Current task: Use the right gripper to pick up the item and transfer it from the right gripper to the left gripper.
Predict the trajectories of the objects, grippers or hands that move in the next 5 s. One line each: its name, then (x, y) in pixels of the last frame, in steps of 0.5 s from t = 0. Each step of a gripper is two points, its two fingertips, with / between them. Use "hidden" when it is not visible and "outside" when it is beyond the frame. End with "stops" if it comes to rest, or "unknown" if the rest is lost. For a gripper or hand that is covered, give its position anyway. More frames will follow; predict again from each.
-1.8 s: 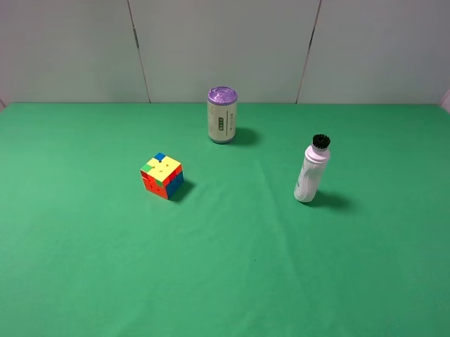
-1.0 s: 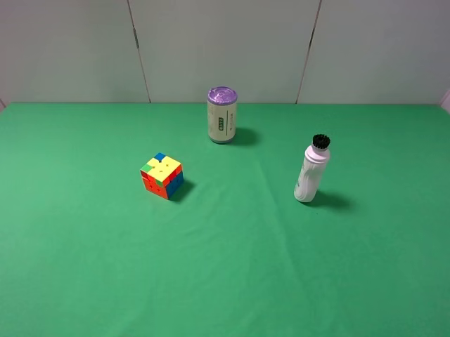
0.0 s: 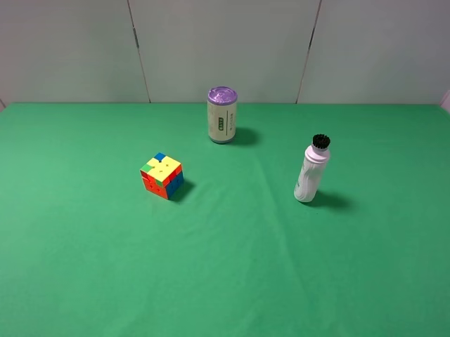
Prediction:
white bottle with black brush cap: (311, 171) (311, 171) (311, 171) (311, 171) (311, 171) (312, 170) (314, 163) (312, 140) (291, 117) (264, 116) (257, 119)
right gripper: outside (336, 117)/(403, 109) (307, 142)/(365, 133) (289, 163)/(341, 154) (287, 174)/(338, 165) (295, 177)/(333, 169) (304, 171)/(327, 166) (301, 146)/(324, 145) (282, 117)/(303, 125) (259, 113)/(277, 124) (254, 117)/(272, 128)

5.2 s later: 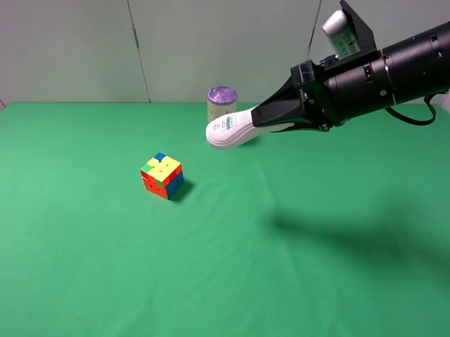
left gripper: outside outside (23, 192)/(0, 270) (90, 154)/(76, 230) (157, 117)/(152, 190) (224, 80)/(228, 150) (237, 86)/(241, 153) (250, 94)/(252, 159) (265, 105)/(267, 167) (266, 103)/(269, 163) (267, 102)/(277, 150)

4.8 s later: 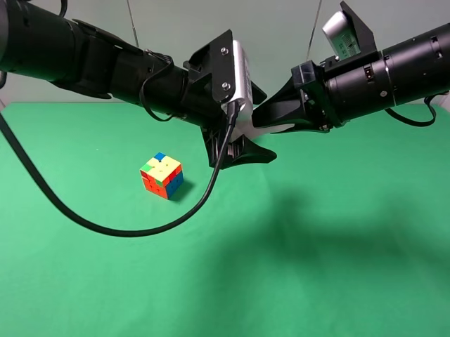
white bottle with black brush cap: (255, 121) (255, 121) (250, 123) (246, 126) (242, 130) (242, 134) stops
left gripper: (266, 97)/(276, 156) (268, 109)/(277, 143) (263, 115)/(271, 146) (258, 121)/(264, 150) stops
right gripper: (253, 119)/(271, 131) (254, 118)/(271, 130) (249, 111)/(272, 128) (244, 105)/(273, 126) (250, 85)/(287, 105) (272, 66)/(317, 81) (336, 75)/(387, 86) (382, 86)/(437, 95) outside outside outside

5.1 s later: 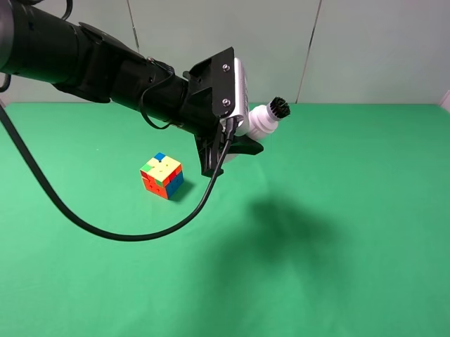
white bottle with black brush cap: (243, 135) (243, 135) (243, 135) (244, 135) (242, 128) (233, 106) (203, 112) (167, 120) (101, 117) (86, 137) (93, 153)
left gripper: (257, 121)/(264, 149) (257, 121)/(264, 149) (258, 121)/(264, 149) (258, 121)/(265, 149) (255, 115)/(263, 142) (242, 99)/(255, 120) (207, 106)/(226, 122) (171, 115)/(193, 127) (103, 116)/(127, 121) (86, 135)/(108, 140) (92, 152)/(112, 156)

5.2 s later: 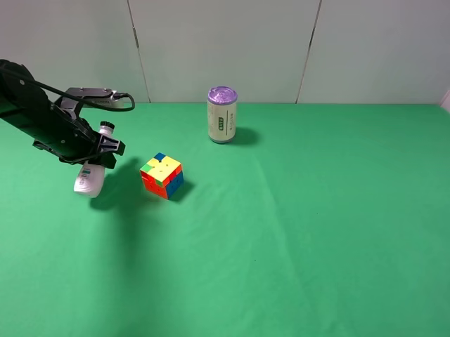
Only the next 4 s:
white bottle with black brush cap: (96, 161) (97, 170) (98, 176) (99, 180) stops
left gripper: (95, 160)/(114, 164) (94, 168)/(115, 172) (79, 152)/(112, 156) (53, 116)/(106, 120) outside outside outside outside outside

